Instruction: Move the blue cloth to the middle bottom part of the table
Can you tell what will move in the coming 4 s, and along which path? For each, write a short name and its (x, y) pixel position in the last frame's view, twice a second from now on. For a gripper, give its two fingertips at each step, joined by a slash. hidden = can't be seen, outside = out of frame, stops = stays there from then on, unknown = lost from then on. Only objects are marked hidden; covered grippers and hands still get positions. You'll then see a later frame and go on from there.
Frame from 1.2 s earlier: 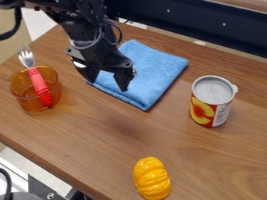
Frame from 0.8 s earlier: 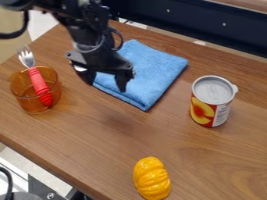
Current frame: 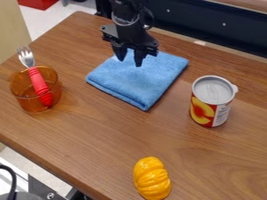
blue folded cloth: (139, 74) (138, 75) (134, 78) (129, 82) (123, 91) (115, 102) (108, 114) (109, 122) (112, 120)
orange ridged plastic toy: (152, 178) (152, 178) (152, 178) (152, 178) (152, 178) (152, 178) (152, 178) (155, 183) (159, 188)
black robot gripper: (121, 61)/(139, 66) (133, 69)/(139, 71) (130, 78)/(136, 79) (128, 86)/(133, 87) (122, 97)/(127, 98) (116, 109)/(122, 109) (110, 121)/(116, 121) (112, 129)/(118, 128) (113, 125)/(118, 124)

